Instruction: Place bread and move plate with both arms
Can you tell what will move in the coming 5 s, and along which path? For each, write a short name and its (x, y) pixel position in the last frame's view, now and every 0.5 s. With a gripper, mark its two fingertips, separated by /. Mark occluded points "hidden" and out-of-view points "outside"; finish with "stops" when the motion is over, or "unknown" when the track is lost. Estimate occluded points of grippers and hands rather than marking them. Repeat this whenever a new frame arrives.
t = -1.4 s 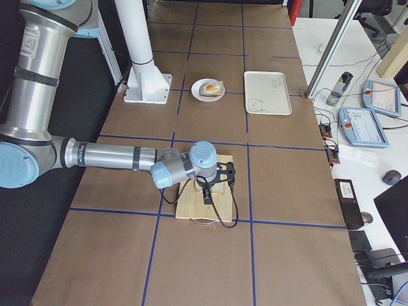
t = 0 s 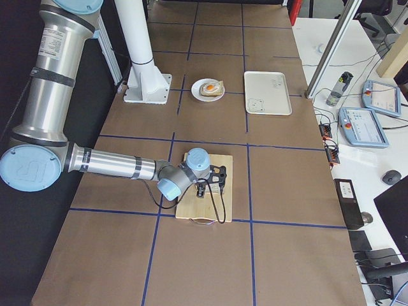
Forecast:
plain bread slice: (211, 186) (211, 186) (211, 186) (211, 184) (212, 179) stops
robot's right gripper: (204, 180)/(202, 195) (203, 183)/(202, 196) (203, 184)/(202, 195) (203, 187)/(203, 190) (204, 181)/(204, 182) (206, 173)/(206, 173) (205, 176)/(205, 176) (207, 180)/(206, 189) stops

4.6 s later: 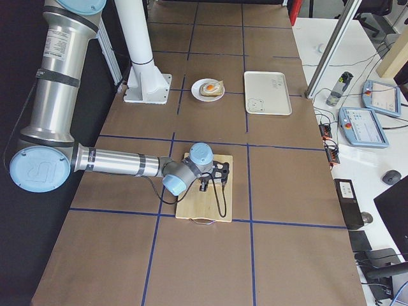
plain bread slice: (213, 178) (213, 178) (212, 178) (213, 175) (215, 164) (217, 153) (220, 134) (223, 106) (226, 77) (222, 79) (218, 80)
robot's right gripper: (207, 179)/(206, 187) (206, 178)/(205, 187) (206, 180)/(205, 185) (205, 181)/(205, 182) (205, 172)/(205, 172) (208, 157)/(208, 158) (218, 130)/(218, 130) (227, 92)/(227, 92) (218, 75)/(218, 75) (210, 76)/(210, 76) (208, 83)/(208, 83)

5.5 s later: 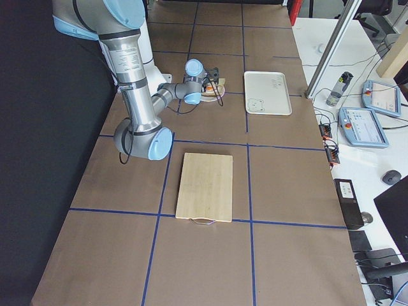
robot's left gripper: outside outside outside outside outside outside outside/(232, 0) (231, 16)/(228, 19) (223, 38)/(220, 39) (217, 58)/(216, 56) (211, 75)/(211, 71)
robot's right gripper: (206, 86)/(206, 86) (205, 88)/(206, 88) (208, 85)/(208, 92) (223, 92)/(223, 106) (237, 114)/(240, 128) (225, 150)/(233, 166) (201, 184)/(208, 204) (199, 186)/(204, 208) stops

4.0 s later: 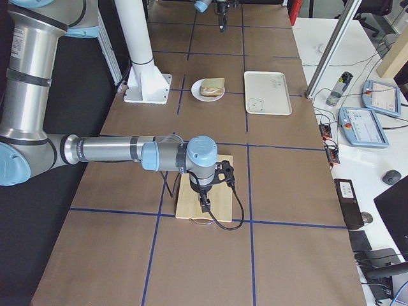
plain bread slice: (213, 84) (213, 84) (213, 84) (213, 84) (213, 84) (213, 84) (213, 84) (214, 84) (215, 84) (229, 82) (248, 79)
white round plate: (208, 90) (208, 90) (208, 90) (208, 90) (208, 90) (208, 90) (208, 90) (209, 90) (210, 90) (224, 88) (245, 86)
bread topped with fried egg: (212, 89) (212, 89) (212, 89) (212, 89) (212, 89) (212, 89) (212, 89) (213, 89) (213, 89) (228, 87) (248, 84)
robot's left gripper: (223, 39)/(220, 39) (217, 58)/(216, 56) (211, 75)/(211, 71) (207, 79)/(207, 76) (207, 82)/(207, 79) (207, 83)/(207, 81) (207, 85)/(208, 84) (207, 85)/(207, 84) (208, 83)/(208, 83) (215, 78)/(215, 78) (234, 76)/(235, 75)

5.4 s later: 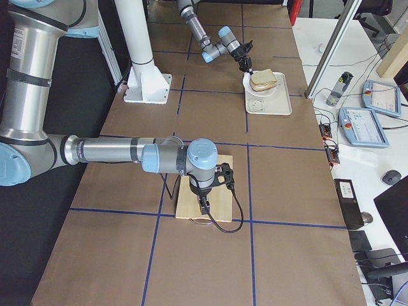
robot's left gripper: (252, 77)/(252, 77) (258, 80)/(259, 80) (257, 80)/(261, 77) (256, 65)/(262, 62) (256, 43)/(261, 41) (255, 29)/(255, 31) (254, 16)/(251, 20) (251, 2)/(247, 8) outside/(230, 0) outside outside

